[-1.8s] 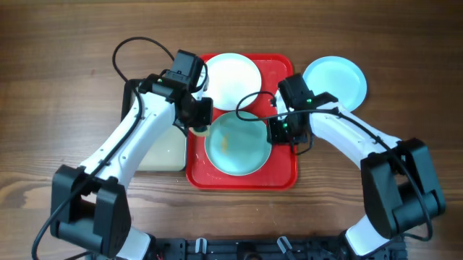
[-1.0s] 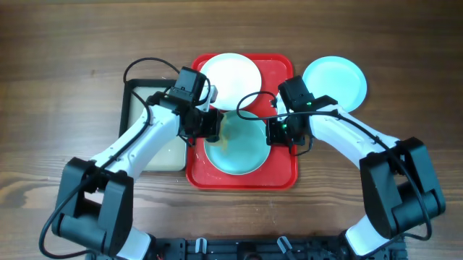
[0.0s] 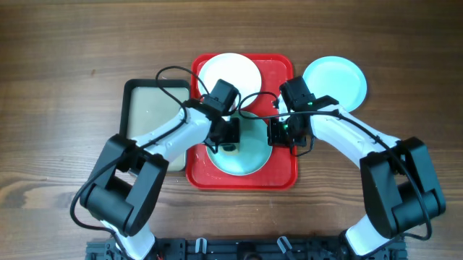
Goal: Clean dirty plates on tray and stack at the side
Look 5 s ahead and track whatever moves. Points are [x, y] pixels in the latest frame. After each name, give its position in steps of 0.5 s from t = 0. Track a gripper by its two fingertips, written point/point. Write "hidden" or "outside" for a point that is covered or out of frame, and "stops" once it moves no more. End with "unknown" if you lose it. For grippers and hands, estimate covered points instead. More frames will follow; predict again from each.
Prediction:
mint green plate: [239, 144] [237, 143] [236, 143] [236, 143] [236, 143] [233, 98] [172, 65] [156, 63] [175, 68] [282, 76] [337, 84]
green and yellow sponge: [230, 140] [225, 140] [198, 137] [170, 129] [142, 121] [149, 124] [152, 125] stops
robot's left gripper: [233, 141]/[234, 141] [229, 140]/[229, 140] [223, 148]/[223, 148] [210, 104]/[210, 104] [144, 122]/[144, 122] [152, 125]/[152, 125] stops
robot's right gripper: [269, 143]/[270, 143] [267, 143]/[267, 143] [267, 143]/[267, 143] [260, 142]/[274, 144] [266, 143]/[268, 143] [275, 107]/[275, 107] [200, 65]/[200, 65] [174, 45]/[174, 45] [199, 59]/[199, 59] [323, 64]/[323, 64] [373, 92]/[375, 94]

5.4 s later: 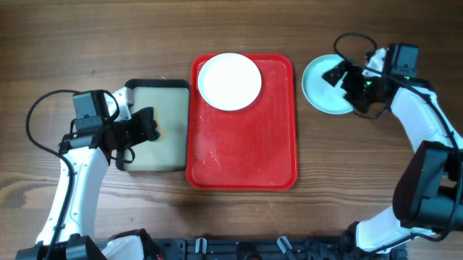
white plate: [229, 82] [229, 82] [229, 82] [230, 83] [233, 88] [232, 106] [231, 120] stops
green and yellow sponge: [153, 125] [156, 124] [163, 124] [163, 125] [163, 125] [160, 108] [171, 98] [201, 104] [209, 108] [215, 114] [224, 118]
robot's left gripper: [154, 124]/[155, 124] [157, 124]/[157, 124] [166, 124]/[166, 124] [167, 126]/[167, 125] [167, 125]/[167, 125] [167, 125]/[167, 125] [189, 94]/[189, 94] [204, 101]/[204, 101] [208, 103]/[208, 103] [216, 111]/[225, 113] [218, 113]/[218, 113]
robot's right gripper: [324, 75]/[344, 94] [239, 85]/[268, 87] [232, 95]/[260, 95] [252, 74]/[268, 76] [260, 81]/[260, 81] [263, 122]/[264, 122] [261, 119]/[269, 119] [263, 117]/[264, 117] stops

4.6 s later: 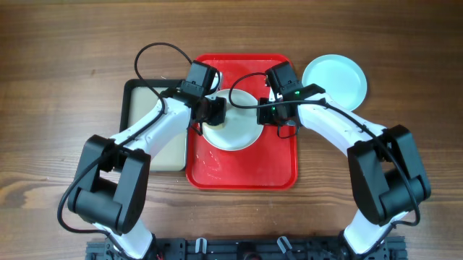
green and yellow sponge: [216, 115] [226, 119] [237, 123] [227, 117] [224, 126] [220, 124] [167, 118] [158, 118] [160, 120] stops
robot's left gripper: [216, 111]/[225, 112] [217, 113]/[217, 113] [233, 120]/[233, 120] [221, 106]/[221, 106] [218, 133]/[218, 133] [237, 115]/[237, 115] [155, 107]/[155, 107] [159, 116]/[159, 116] [160, 117]/[160, 117] [158, 114]/[162, 113] [144, 115]/[177, 112]
robot's right gripper: [263, 117]/[263, 117] [263, 117]/[263, 117] [263, 117]/[263, 117] [263, 117]/[263, 117] [261, 119]/[262, 119] [259, 118]/[263, 119] [274, 113]/[294, 116] [308, 153]/[308, 153] [298, 167]/[298, 168] [275, 99]/[287, 101] [256, 113]/[259, 113]

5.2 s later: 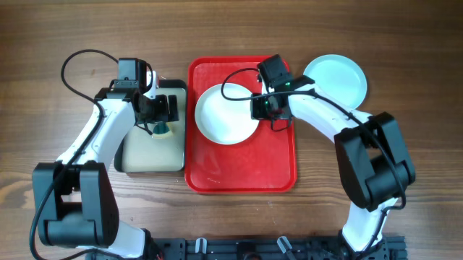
white plate: [227, 113] [229, 76] [218, 46] [239, 31] [278, 59] [330, 68] [335, 80] [338, 87] stops
robot's right gripper: [257, 113]/[257, 113] [264, 72]/[264, 72] [239, 32]/[239, 31] [260, 31]/[260, 31] [318, 50]/[319, 50] [363, 78]/[364, 78] [367, 85]/[367, 86] [324, 79]/[353, 88] [320, 66]/[347, 74] [294, 44]/[329, 38] [366, 157]/[427, 131]

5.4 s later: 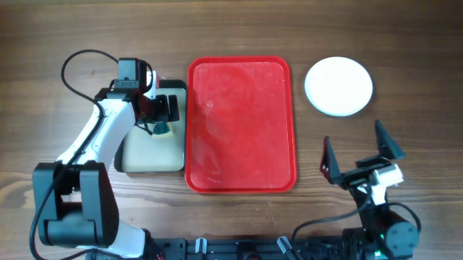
robot's left gripper: [144, 115]/[177, 112] [144, 115]/[177, 112] [144, 115]/[177, 112] [144, 115]/[177, 112] [144, 115]/[177, 112] [141, 107]/[174, 104] [89, 107]/[139, 107] [66, 202]/[123, 205] [89, 128]/[141, 136] [119, 128]/[159, 132] [126, 137]/[163, 138]
robot's right gripper: [328, 136]/[375, 121] [315, 140]/[353, 129] stops

